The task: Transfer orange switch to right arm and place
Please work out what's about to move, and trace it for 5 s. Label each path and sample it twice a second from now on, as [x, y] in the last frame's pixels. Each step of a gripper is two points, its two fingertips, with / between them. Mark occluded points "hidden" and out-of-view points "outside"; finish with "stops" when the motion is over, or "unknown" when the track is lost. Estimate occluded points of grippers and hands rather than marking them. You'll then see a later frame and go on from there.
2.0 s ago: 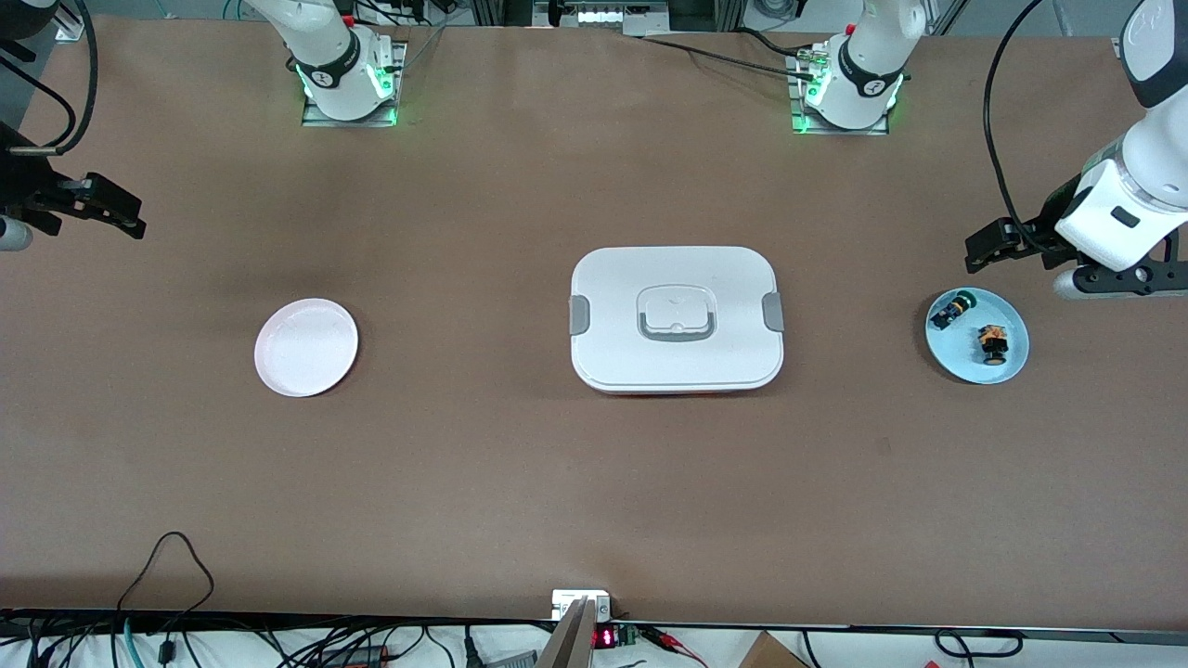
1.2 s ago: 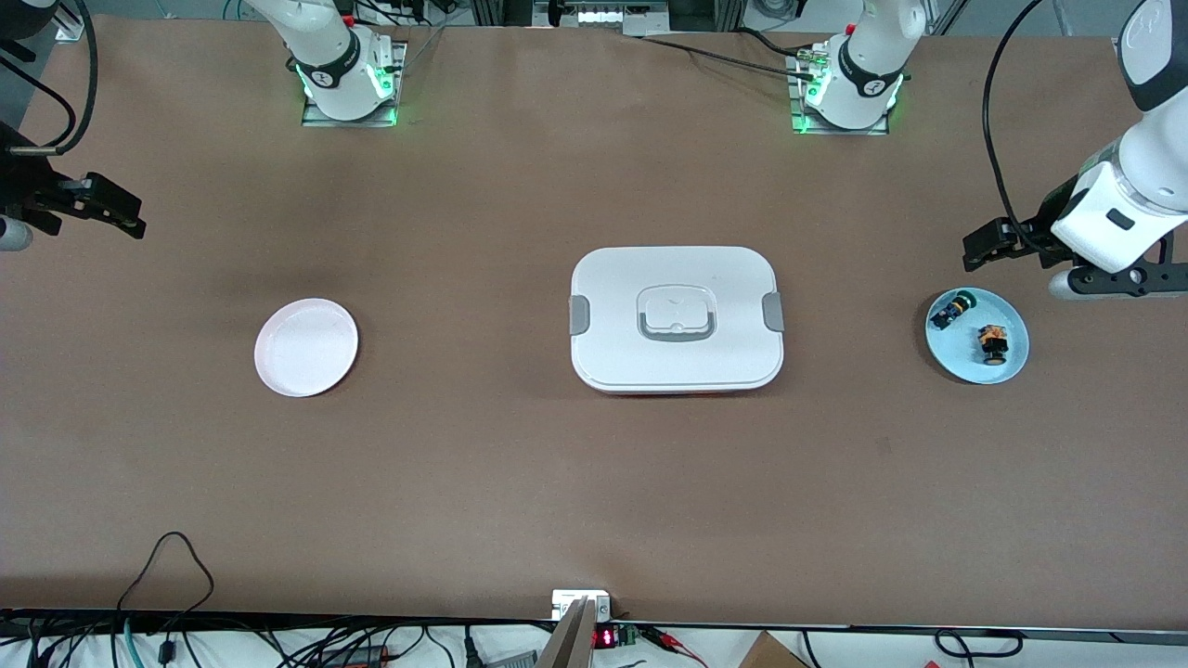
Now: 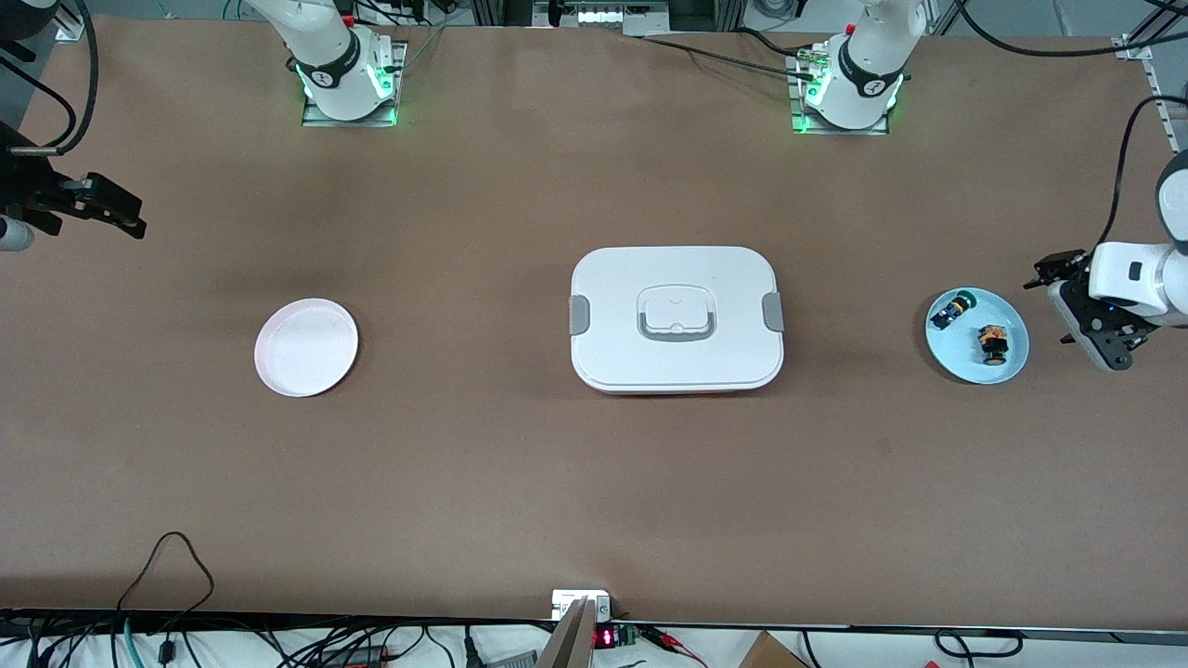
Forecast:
orange and black switch: [993, 345] [993, 345] [993, 345] [993, 345] [993, 345] [992, 341] [973, 337] [900, 326] [808, 292] [631, 236] [554, 228]
robot's left gripper: [1030, 286]/[1065, 336] [1024, 314]/[1037, 366] [1013, 331]/[1020, 380] [1002, 329]/[1005, 376] [997, 320]/[998, 366] [993, 325]/[993, 360] [978, 323]/[980, 358] [898, 305]/[898, 343] [812, 268]/[806, 314] [630, 204]/[621, 261] [551, 196]/[550, 256]
robot's right gripper: [61, 228]/[138, 232] [61, 228]/[138, 232] [59, 228]/[137, 231] [77, 229]/[155, 231] [101, 226]/[178, 224] [159, 236]/[224, 230] [274, 249]/[316, 236] [367, 242]/[385, 228] [442, 225]/[438, 213] [487, 228]/[472, 229] [528, 219]/[522, 219]

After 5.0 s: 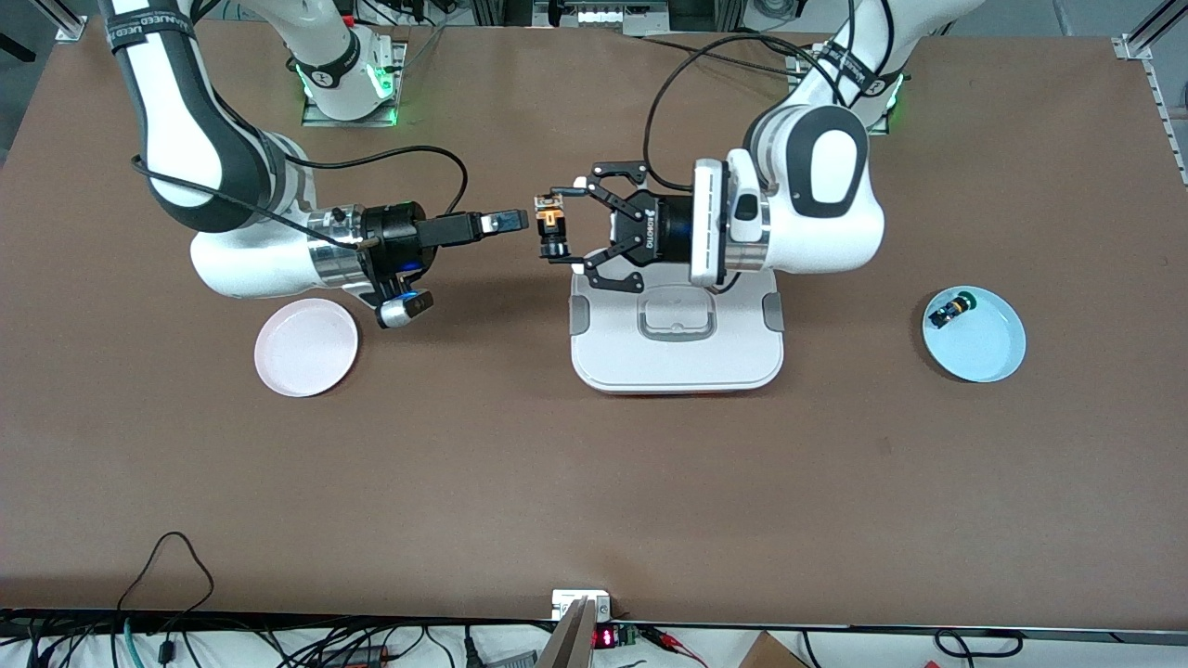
orange and black switch: [551, 228] [547, 228] [542, 227] [538, 226] [538, 226] [538, 227] [538, 228] [538, 228] [517, 245] [476, 265] [409, 281]
robot's left gripper: [549, 195]/[548, 256] [533, 191]/[533, 253] [533, 192]/[534, 254] [533, 193]/[534, 255] [533, 193]/[534, 255] [533, 194]/[535, 256] [534, 195]/[535, 257] [544, 190]/[546, 270] [663, 282]/[680, 359] [844, 355]/[877, 419] [937, 358]/[976, 413]
robot's right gripper: [529, 218]/[524, 219] [532, 214]/[524, 224] [537, 209]/[529, 215] [539, 213]/[530, 212] [546, 223]/[539, 222] [554, 222]/[550, 222] [554, 223]/[551, 223] [556, 224]/[552, 222] [550, 234]/[546, 230] [489, 272]/[493, 262] [426, 287]/[438, 271]

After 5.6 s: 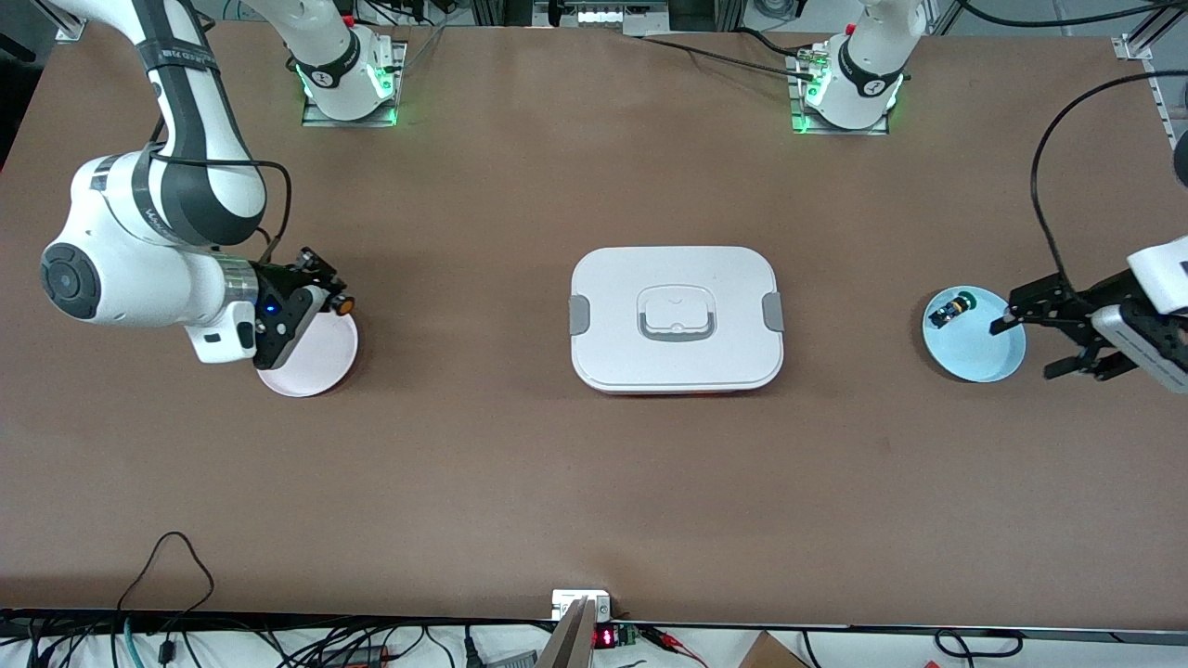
orange and black switch: [334, 299] [293, 316] [286, 331] [295, 341] [310, 340] stops
robot's left gripper: [993, 331]/[1043, 372] [1020, 261]/[1090, 276] [1023, 237]/[1100, 242] stops
robot's right gripper: [324, 306]/[337, 286] [277, 330]/[288, 309] [274, 349]/[282, 327] [286, 357]/[293, 336] [303, 354]/[310, 334] [293, 365]/[310, 328] [249, 372]/[286, 327] [221, 328]/[277, 311] [168, 257]/[233, 258] [45, 252]/[118, 264] [61, 251]/[135, 259]

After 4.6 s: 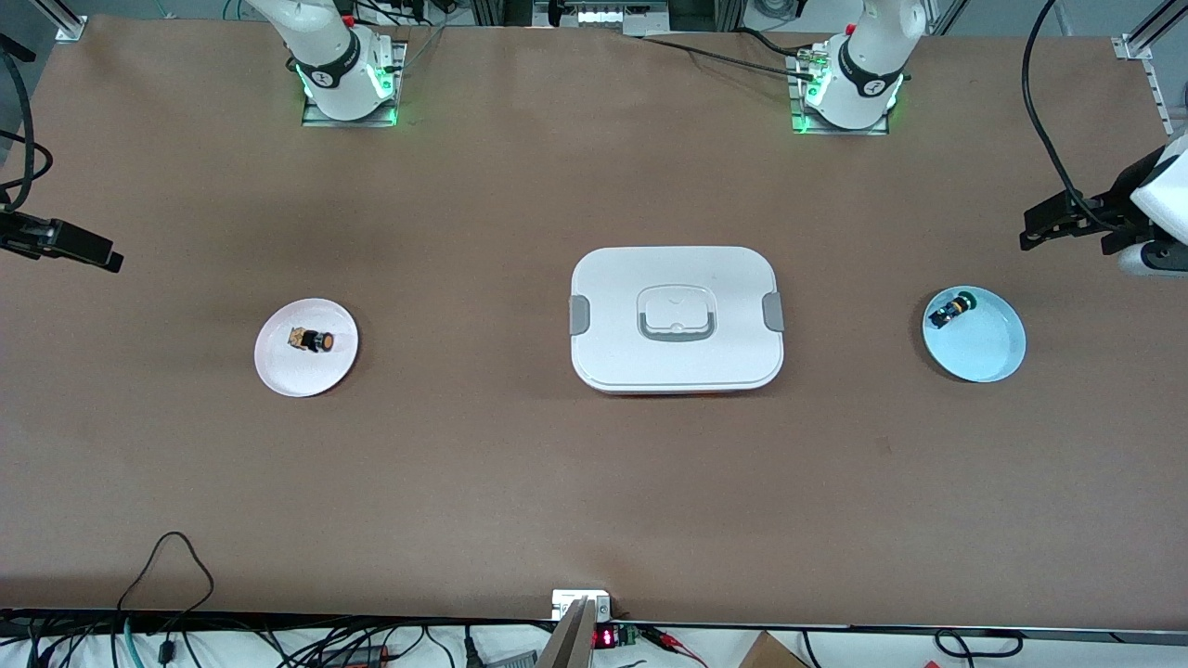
robot's right gripper: [43, 251]/[116, 264] [61, 249]/[135, 256] [49, 238]/[125, 245] [49, 235]/[127, 240] [60, 226]/[138, 231] stops

